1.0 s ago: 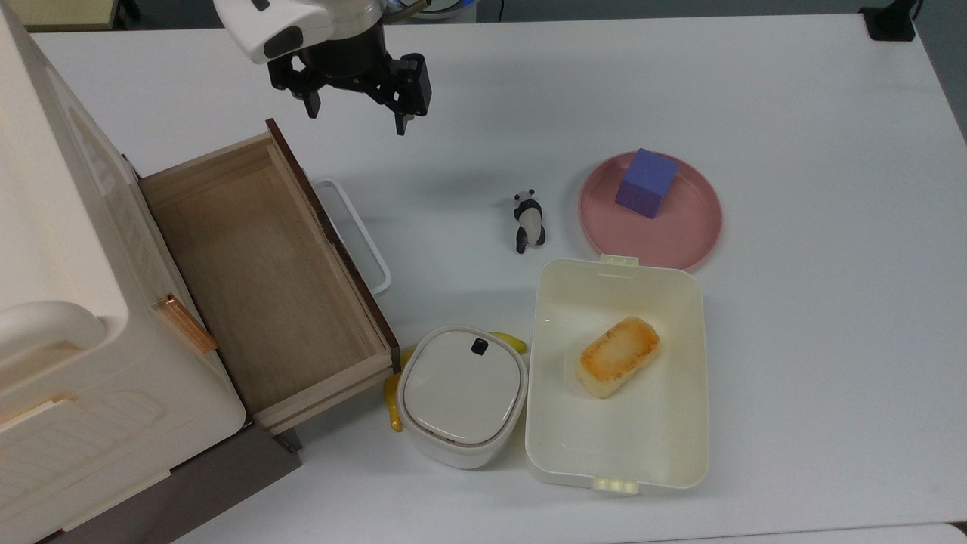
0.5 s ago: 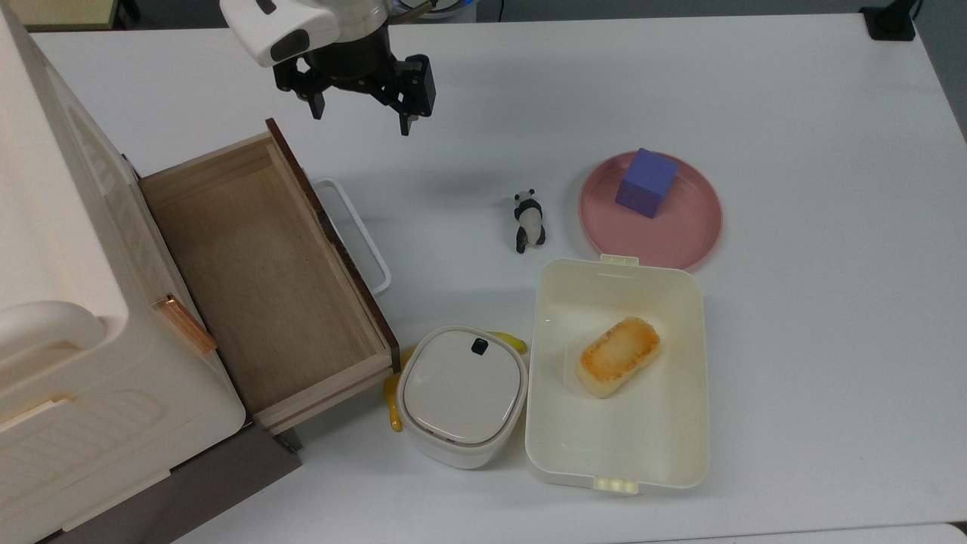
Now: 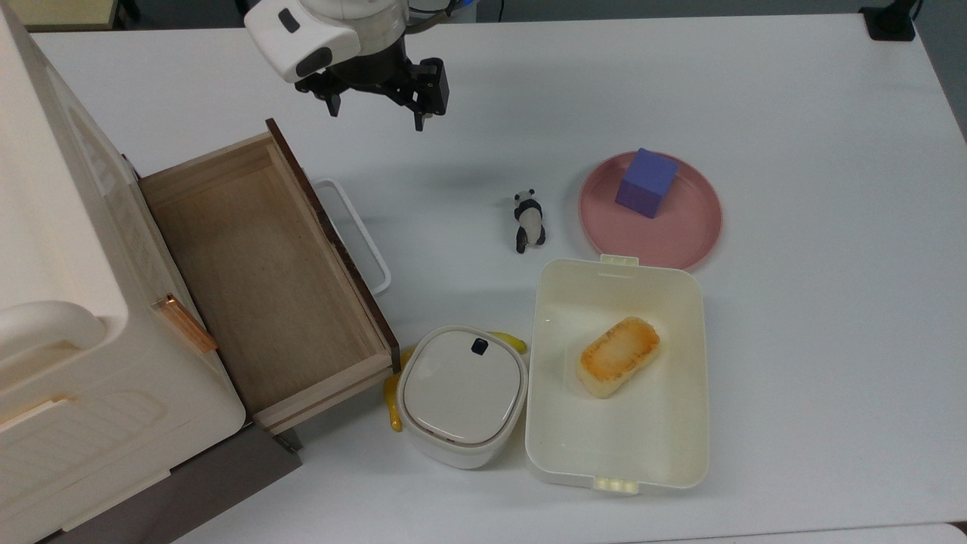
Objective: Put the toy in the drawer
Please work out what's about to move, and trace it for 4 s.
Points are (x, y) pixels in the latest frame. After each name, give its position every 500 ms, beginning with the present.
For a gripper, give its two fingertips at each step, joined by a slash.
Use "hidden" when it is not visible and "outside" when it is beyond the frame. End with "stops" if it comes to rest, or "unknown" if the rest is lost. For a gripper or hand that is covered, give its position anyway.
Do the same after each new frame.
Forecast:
black and white panda toy: (529, 221) (529, 221) (529, 221) (529, 221) (505, 213) (369, 127) (301, 154) (281, 242) (284, 234)
gripper: (340, 112)/(418, 124) (414, 130)/(486, 130) (480, 191)/(544, 186) (492, 214)/(542, 214) (489, 213)/(517, 215) (364, 127)/(398, 129) (291, 159)/(327, 167) (254, 186)/(299, 199) (274, 162)/(348, 180)

